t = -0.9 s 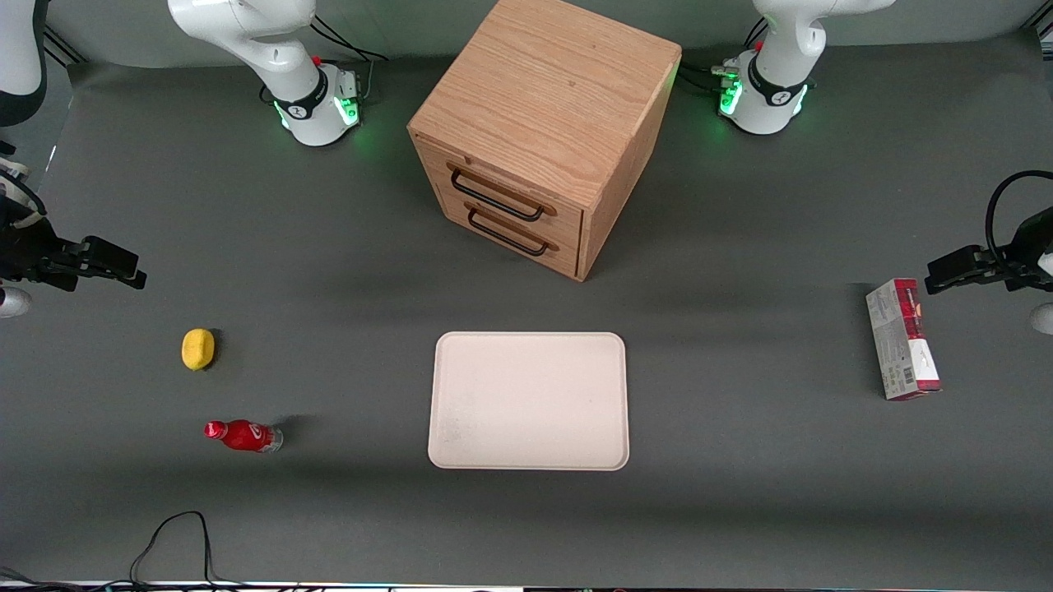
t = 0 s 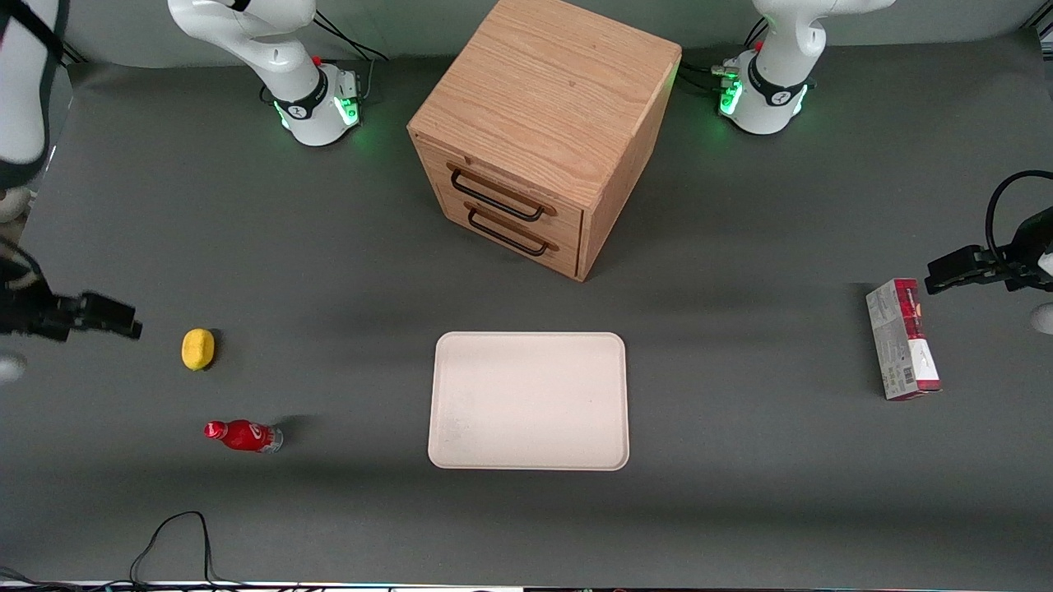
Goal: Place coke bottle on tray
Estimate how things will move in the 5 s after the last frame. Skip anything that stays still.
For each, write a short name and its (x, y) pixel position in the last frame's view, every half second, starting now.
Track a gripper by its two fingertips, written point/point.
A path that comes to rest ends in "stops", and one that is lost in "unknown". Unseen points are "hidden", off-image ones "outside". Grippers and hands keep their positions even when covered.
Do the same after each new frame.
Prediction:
red coke bottle: (245, 436) (245, 436) (245, 436) (245, 436) (245, 436) (245, 435) (241, 431) (199, 400) (157, 370) (140, 342) (305, 344)
gripper: (72, 333)/(138, 331) (87, 397)/(147, 396) (142, 418)/(198, 414) (187, 439)/(238, 436) (206, 433)/(254, 431) (207, 431)/(253, 428) (222, 431)/(241, 429) (216, 434)/(235, 432) (140, 390)/(164, 388) (89, 323)/(116, 319) (272, 336)/(298, 325)

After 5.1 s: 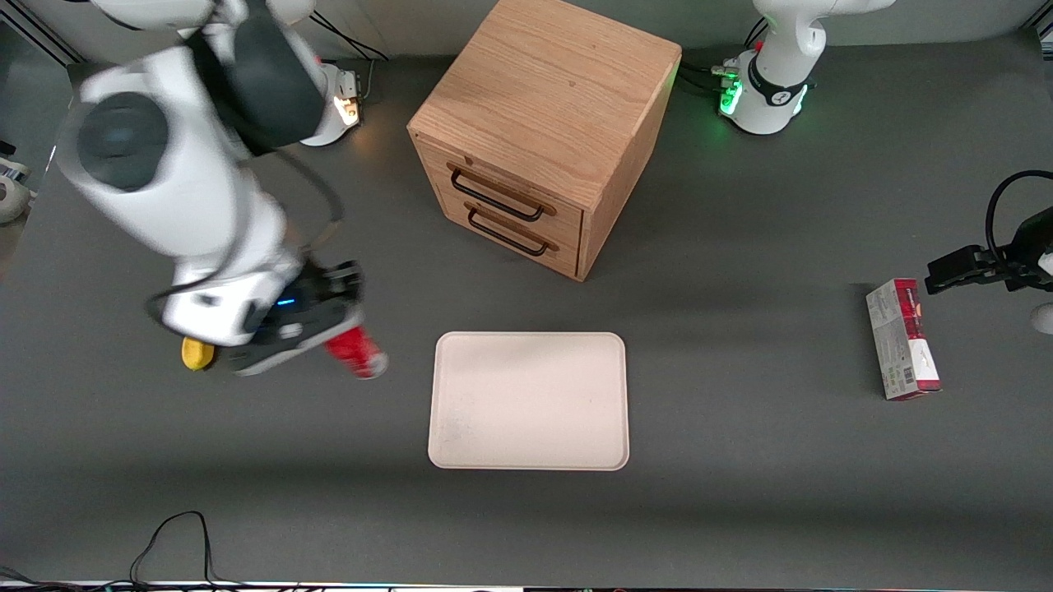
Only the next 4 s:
red coke bottle: (350, 345) (421, 345) (442, 390) (450, 408) stops
gripper: (320, 331)/(345, 319) (396, 326)/(418, 313) (425, 384)/(444, 372) (435, 405)/(453, 394) (429, 413)/(461, 394) (402, 411)/(453, 381) (316, 330)/(381, 298) (145, 311)/(215, 295) (80, 295)/(147, 285)

